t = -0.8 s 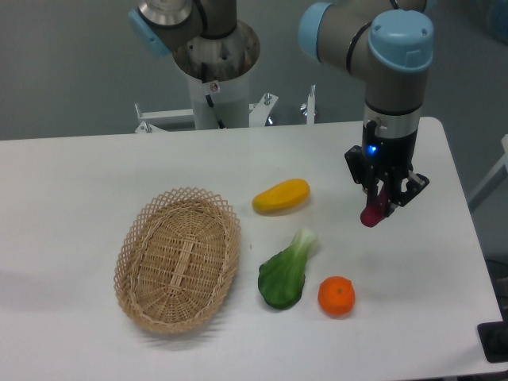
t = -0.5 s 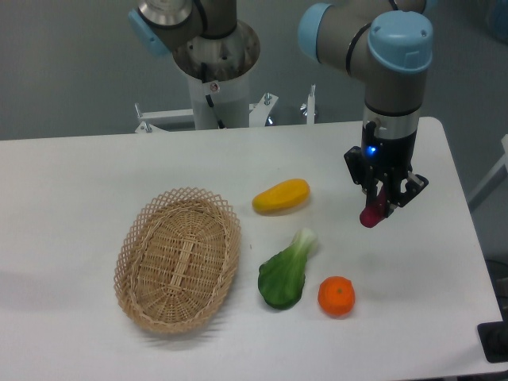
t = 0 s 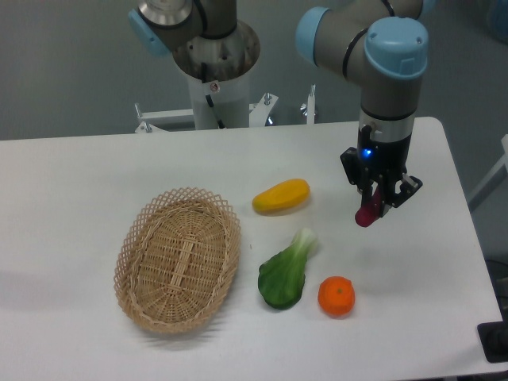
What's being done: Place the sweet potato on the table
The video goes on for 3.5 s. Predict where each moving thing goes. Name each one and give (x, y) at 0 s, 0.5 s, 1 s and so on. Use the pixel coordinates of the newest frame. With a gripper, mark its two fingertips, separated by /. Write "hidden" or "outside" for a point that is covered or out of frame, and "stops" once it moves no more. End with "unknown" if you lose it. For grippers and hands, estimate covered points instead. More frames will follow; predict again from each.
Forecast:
purple sweet potato: (374, 203) (364, 215) (372, 232) (376, 240) stops
gripper: (380, 211)/(370, 206) (367, 222)/(357, 217) (378, 240)/(369, 234) (386, 246)/(377, 241) (381, 247)/(372, 241) (400, 250)/(363, 228) (424, 240)/(380, 224) (465, 200)/(419, 178)

